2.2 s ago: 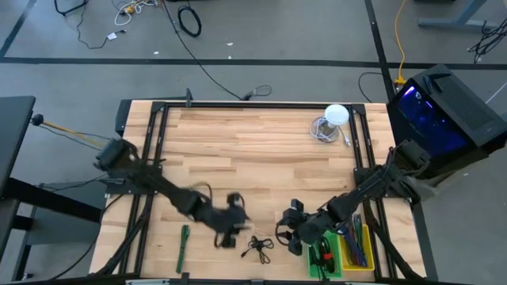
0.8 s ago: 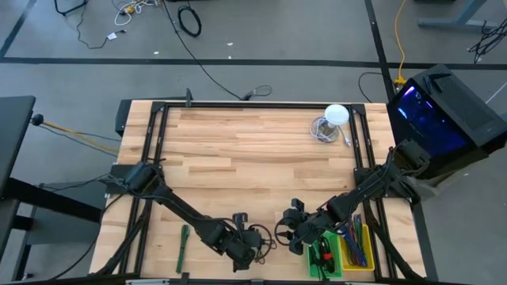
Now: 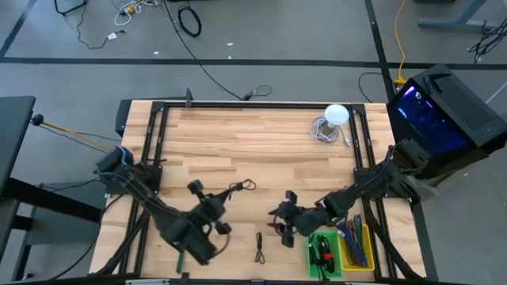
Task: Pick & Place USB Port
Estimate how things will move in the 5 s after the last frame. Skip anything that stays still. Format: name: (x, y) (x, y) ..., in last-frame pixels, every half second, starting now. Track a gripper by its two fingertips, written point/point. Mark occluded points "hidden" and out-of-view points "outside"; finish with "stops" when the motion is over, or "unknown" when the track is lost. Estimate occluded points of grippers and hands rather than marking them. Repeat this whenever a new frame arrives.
black looped USB cable: (240, 188) (237, 186) (248, 193) (254, 192) (272, 206) (293, 225) (315, 243) (320, 248) (321, 250) stops
robot's left gripper: (228, 191)/(228, 192) (226, 189)/(226, 189) (242, 194)/(242, 194) (249, 190)/(250, 192) (236, 180)/(238, 183) (235, 179)/(238, 182) (238, 182)/(240, 185) stops
robot's right gripper: (268, 224)/(269, 214) (249, 199)/(251, 189) (245, 196)/(245, 186) (247, 190)/(247, 188) (264, 207)/(264, 205) (306, 239)/(306, 238) (312, 246)/(312, 245) (314, 250)/(315, 249) (315, 255)/(316, 250) (313, 251)/(316, 243) (311, 246)/(314, 238)

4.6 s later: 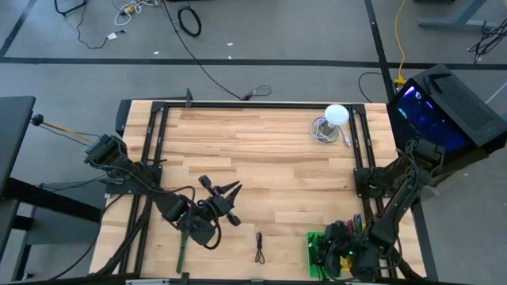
green bundled cable: (183, 249) (183, 249) (183, 249) (183, 249) hidden hidden hidden (258, 182) (267, 177) (270, 171) (298, 195)
robot's left gripper: (240, 182)/(242, 185) (240, 182)/(242, 185) (242, 187)/(244, 190) (207, 229)/(208, 229) (181, 250)/(185, 253) (179, 246)/(185, 250) (213, 220)/(214, 221) (255, 186)/(255, 188) (267, 178)/(267, 179) (270, 175)/(271, 177) (267, 168)/(268, 177)
robot's right gripper: (313, 252)/(316, 244) (311, 242)/(314, 234) (299, 217)/(303, 209) (291, 213)/(295, 205) (290, 210)/(293, 202) (290, 212)/(294, 203) (287, 207)/(291, 198) (268, 203)/(271, 193) (267, 185)/(271, 175) (264, 169)/(265, 168) (277, 177)/(277, 176)

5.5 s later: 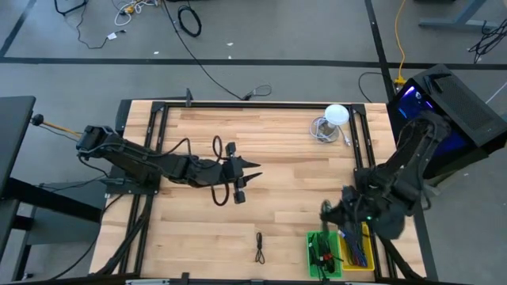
green bundled cable: (326, 219) (344, 233) (346, 240) stops
robot's left gripper: (260, 165)/(262, 173) (260, 166)/(261, 173) (260, 168)/(262, 175) (260, 168)/(261, 175) (259, 168)/(261, 175) (254, 189)/(254, 196) (249, 232)/(247, 239) (254, 239)/(251, 245) (254, 248)/(251, 254) (259, 254)/(256, 260) (261, 256)/(258, 262)
robot's right gripper: (318, 216)/(319, 215) (341, 229)/(341, 229) (342, 236)/(343, 235) (341, 236)/(343, 234) (342, 232)/(344, 229) (337, 217)/(339, 214) (324, 204)/(325, 200) (321, 201)/(322, 197) stops

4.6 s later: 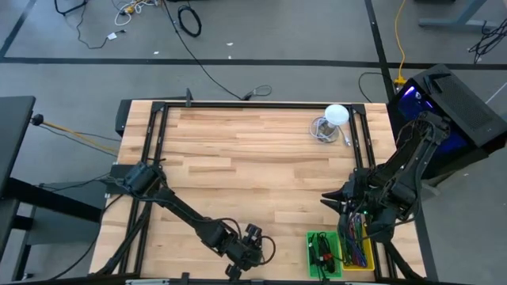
black bundled USB cable: (260, 249) (260, 249) (260, 249) (269, 244) (279, 239) (298, 238) (302, 222) (303, 214) (303, 219) (303, 227) (326, 245)
robot's left gripper: (258, 254)/(255, 260) (261, 255)/(258, 261) (263, 254)/(260, 260) (265, 253)/(264, 256) (274, 241)/(274, 241) (300, 240)/(300, 240) (306, 218)/(306, 218) (307, 210)/(307, 210) (306, 215)/(306, 215) (300, 208)/(299, 214) (282, 197)/(281, 201)
robot's right gripper: (320, 201)/(322, 196) (320, 201)/(321, 197) (320, 201)/(321, 197) (319, 203)/(321, 198) (319, 203)/(321, 198) (319, 203)/(321, 198) (316, 216)/(316, 210) (317, 221)/(317, 215) (310, 209)/(311, 209) (313, 220)/(313, 220) (332, 244)/(332, 244)

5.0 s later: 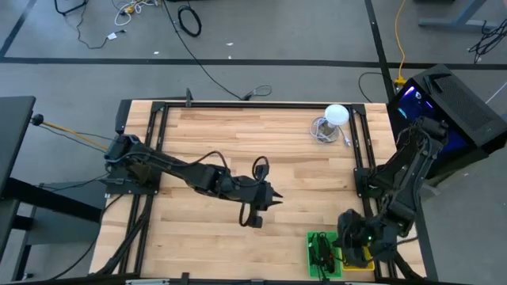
robot's left gripper: (282, 197)/(281, 201) (281, 198)/(280, 202) (279, 195)/(278, 199) (275, 190)/(274, 194) (246, 164)/(246, 168) (213, 149)/(214, 153) (207, 142)/(208, 145) (214, 141)/(215, 144) (220, 139)/(221, 142) (218, 138)/(219, 140) (209, 155)/(209, 156)
robot's right gripper: (332, 244)/(332, 244) (337, 252)/(337, 252) (333, 254)/(334, 250) (326, 251)/(326, 242) (317, 183)/(321, 175) (338, 146)/(344, 139) (337, 149)/(341, 143) (333, 148)/(338, 142) (329, 145)/(335, 140) (321, 138)/(326, 133) (315, 147)/(319, 141)

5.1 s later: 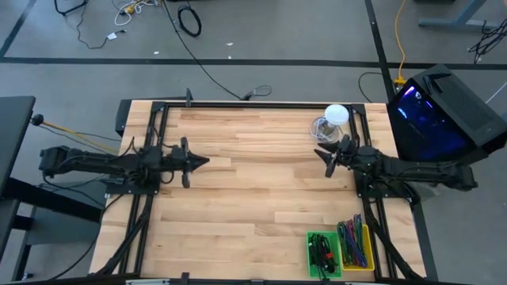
robot's left gripper: (210, 159)/(210, 160) (210, 167)/(210, 168) (209, 165)/(209, 166) (199, 157)/(199, 158) (190, 152)/(190, 153) (190, 153)/(190, 154) (190, 153)/(190, 154) (191, 153)/(190, 154) (191, 153)/(191, 154) (196, 158)/(196, 159) (196, 158)/(196, 159)
robot's right gripper: (314, 149)/(318, 144) (313, 153)/(316, 148) (313, 152)/(316, 146) (322, 144)/(324, 139) (322, 145)/(323, 140) (318, 157)/(319, 149) (315, 163)/(315, 155) stops

